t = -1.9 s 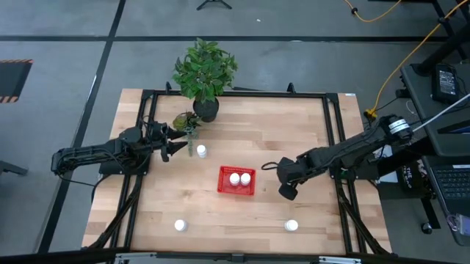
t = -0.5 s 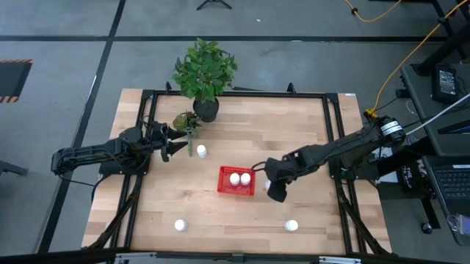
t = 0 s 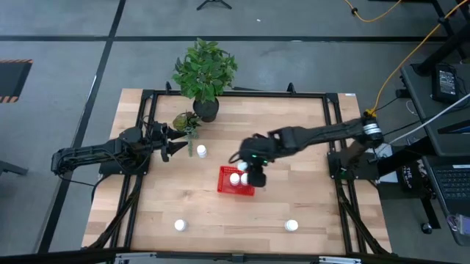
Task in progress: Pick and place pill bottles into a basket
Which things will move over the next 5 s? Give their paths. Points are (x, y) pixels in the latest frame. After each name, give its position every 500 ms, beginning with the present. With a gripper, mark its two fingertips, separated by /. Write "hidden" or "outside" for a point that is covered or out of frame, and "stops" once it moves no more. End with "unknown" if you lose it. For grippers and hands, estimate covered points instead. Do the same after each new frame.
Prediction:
white pill bottle: (242, 167) (223, 168) (223, 173) (225, 174) (227, 173) (227, 173) hidden (228, 173) stops
robot's right gripper: (244, 170)/(245, 161) (226, 173)/(226, 165) (226, 177)/(226, 169) (227, 176)/(226, 169) (229, 177)/(229, 170) (229, 179)/(229, 168) (224, 172)/(223, 161) (253, 176)/(251, 162) (292, 216)/(294, 202) (289, 224)/(298, 210) (287, 227)/(299, 215)

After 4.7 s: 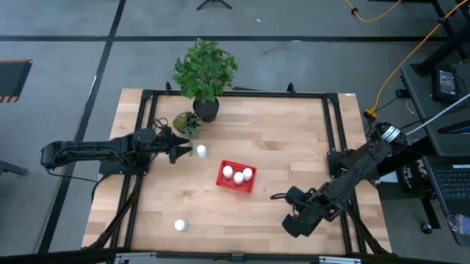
robot's right gripper: (287, 223)/(298, 211) (286, 233)/(297, 220) (288, 231)/(296, 222) (285, 225)/(289, 218) (266, 201)/(267, 192) (232, 179)/(232, 170) (227, 186)/(226, 178) (228, 183)/(227, 175) (228, 182)/(227, 175) (229, 183)/(228, 175) (229, 187)/(227, 176)

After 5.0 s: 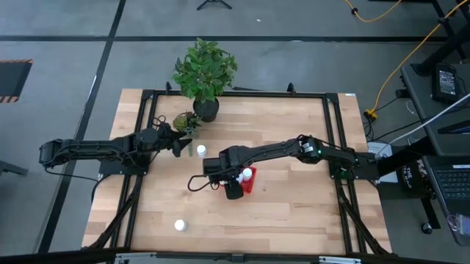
robot's right gripper: (229, 187)/(227, 176) (228, 184)/(226, 173) (230, 185)/(229, 176) (231, 187)/(229, 177) (226, 185)/(224, 175) (221, 186)/(219, 176) (220, 184)/(218, 174) (220, 186)/(217, 173) (223, 186)/(220, 172) (222, 186)/(220, 173) (222, 186)/(220, 178)

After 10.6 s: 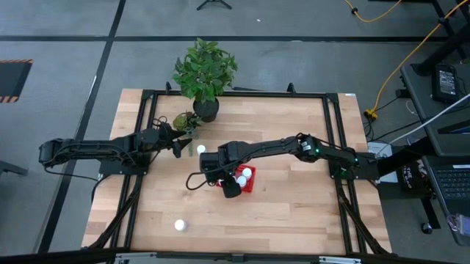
white pill bottle: (223, 181) (217, 178) (213, 175) (207, 173) (212, 165) (223, 143) (220, 159) (217, 170) (200, 167) (191, 164) (182, 162)
robot's left gripper: (187, 133)/(192, 140) (187, 133)/(192, 140) (187, 133)/(192, 140) (187, 133)/(192, 140) (187, 135)/(193, 142) (188, 137)/(193, 144) (189, 141)/(193, 149) (189, 142)/(193, 149) (189, 142)/(193, 150) (189, 142)/(193, 150) (194, 146)/(193, 156)
robot's right gripper: (224, 185)/(222, 179) (219, 181)/(217, 175) (218, 180)/(217, 174) (206, 176)/(206, 168) (215, 174)/(214, 166) (227, 144)/(226, 135) (222, 163)/(222, 155) (220, 173)/(220, 167) (219, 173)/(219, 170) (219, 172)/(219, 168) (214, 161)/(213, 156)

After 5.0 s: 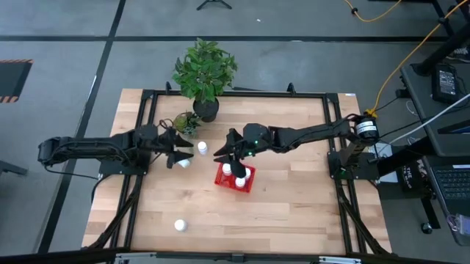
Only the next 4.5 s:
robot's left gripper: (194, 146)/(194, 156) (174, 157)/(169, 169) (171, 158)/(168, 173) (174, 158)/(172, 173) (178, 175)/(174, 185) (191, 154)/(181, 167) (184, 153)/(174, 165) (183, 160)/(173, 171) (186, 161)/(181, 168) (186, 159)/(180, 170)
robot's right gripper: (214, 161)/(214, 156) (211, 160)/(211, 155) (211, 161)/(211, 156) (213, 170)/(212, 165) (215, 174)/(214, 169) (216, 171)/(215, 167) (224, 167)/(222, 163) (227, 164)/(225, 159) stops

